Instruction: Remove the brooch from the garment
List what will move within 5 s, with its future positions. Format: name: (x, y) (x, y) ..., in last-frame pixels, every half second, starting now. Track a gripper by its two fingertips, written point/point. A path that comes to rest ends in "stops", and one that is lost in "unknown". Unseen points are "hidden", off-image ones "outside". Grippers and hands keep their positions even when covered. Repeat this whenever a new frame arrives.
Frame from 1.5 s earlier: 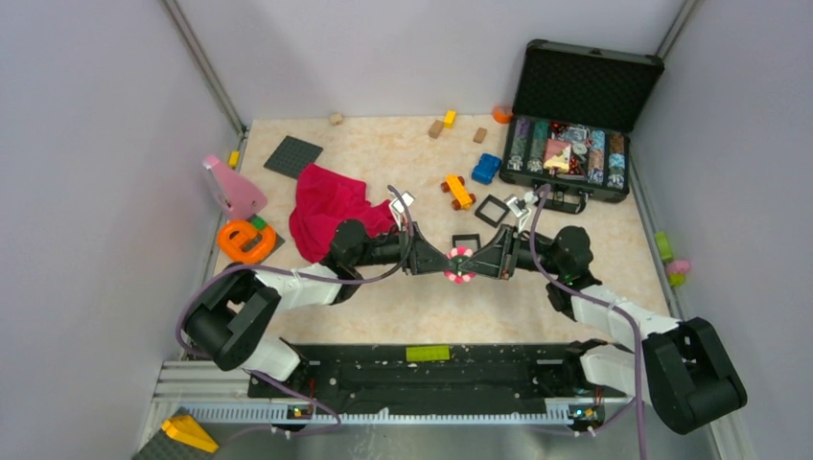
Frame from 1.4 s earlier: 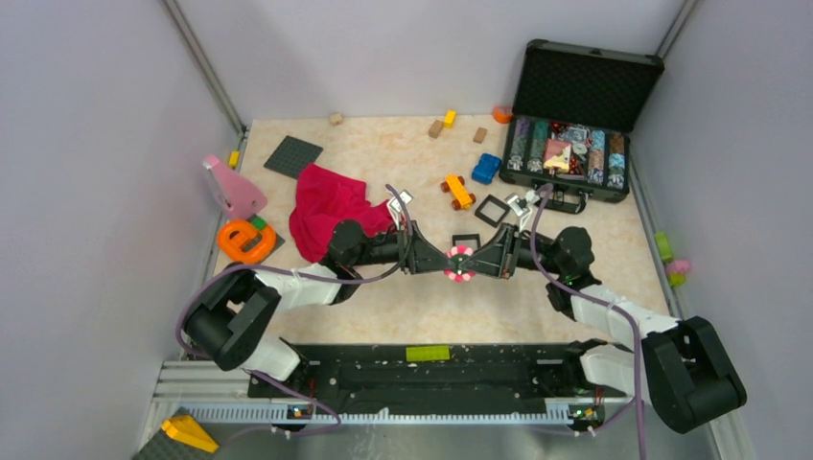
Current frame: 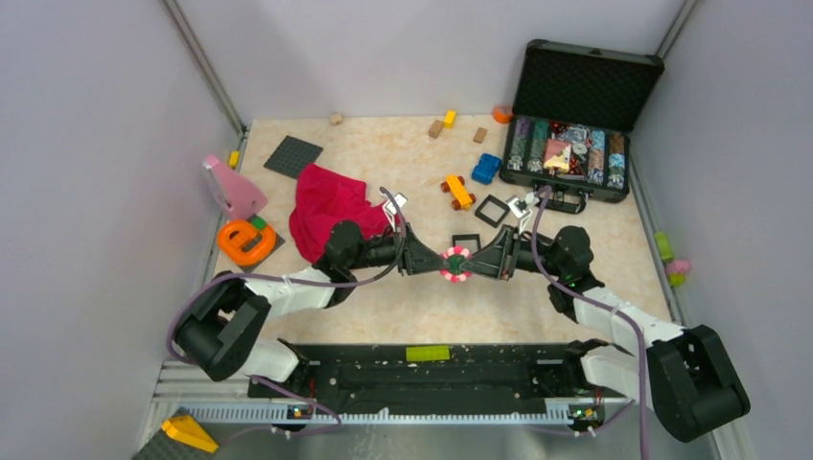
pink flower brooch with green back: (456, 264) (452, 262) (451, 258) (448, 250) (444, 244) (443, 242) (443, 241) (442, 241) (443, 246) (443, 249) (442, 254)
robot's left gripper: (450, 262)/(450, 262) (446, 263)/(446, 263) (445, 259)/(445, 259) (442, 252)/(442, 252) (438, 244)/(438, 244) (438, 242)/(438, 242) (438, 244)/(438, 244) (438, 244)/(438, 244) (440, 248)/(440, 248) (441, 251)/(441, 251) (437, 258)/(437, 258)
robot's right gripper: (460, 263)/(460, 262) (461, 262)/(462, 260) (465, 258)/(466, 256) (471, 264)/(472, 261) (460, 262)/(462, 259) (453, 258)/(456, 256) (447, 257)/(450, 255) (445, 255)/(446, 254) (446, 259)/(447, 259) (447, 261)/(449, 261) (446, 255)/(447, 254)

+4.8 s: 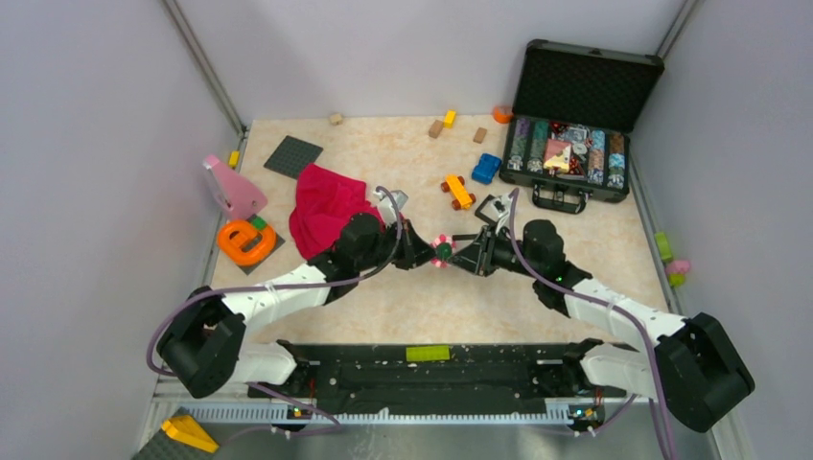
pink flower brooch with green back: (442, 250) (443, 255) (446, 255) (454, 251) stops
robot's right gripper: (447, 258)/(448, 258) (446, 255)/(450, 253) (474, 250)/(484, 247) (471, 267)/(474, 261) (465, 266)/(466, 260) (459, 262)/(460, 258) (457, 260)/(458, 256) (464, 253)/(465, 248) (472, 267)/(473, 257) (461, 267)/(462, 256) (459, 265)/(460, 255)

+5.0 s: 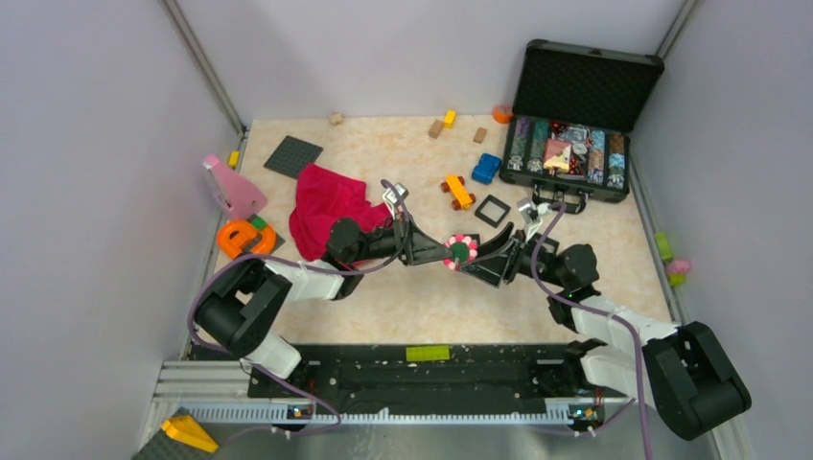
robot's left gripper: (453, 252)/(453, 252) (454, 254)/(454, 254) (452, 256)/(452, 256) (452, 258)/(452, 258) (450, 259)/(452, 259) (448, 262)/(451, 262) (451, 269)/(454, 270) (453, 270)/(453, 270) (456, 268)/(456, 268) stops

